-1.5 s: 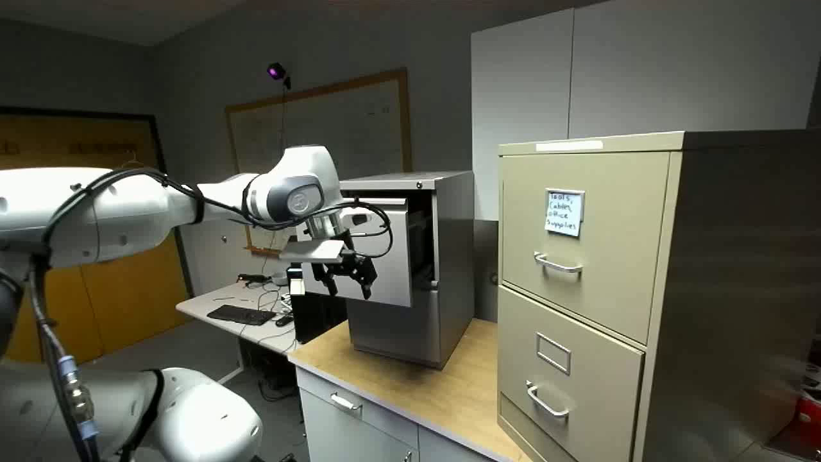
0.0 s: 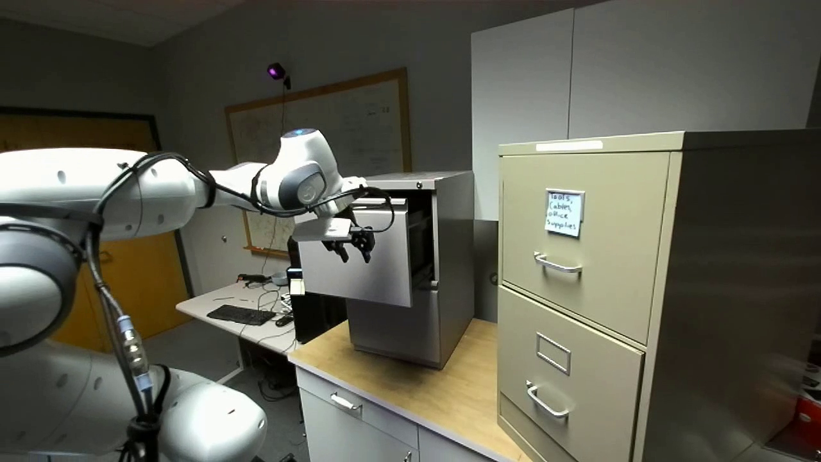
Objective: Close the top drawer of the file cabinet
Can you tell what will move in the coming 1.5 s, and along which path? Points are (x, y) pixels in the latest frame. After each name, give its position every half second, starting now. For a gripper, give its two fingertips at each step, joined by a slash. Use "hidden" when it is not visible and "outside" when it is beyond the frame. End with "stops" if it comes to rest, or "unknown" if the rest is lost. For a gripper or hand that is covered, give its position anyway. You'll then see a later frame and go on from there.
black robot gripper: (345, 261)/(367, 262) (356, 237)/(362, 235) (363, 225)/(367, 224) (375, 222)/(378, 221)

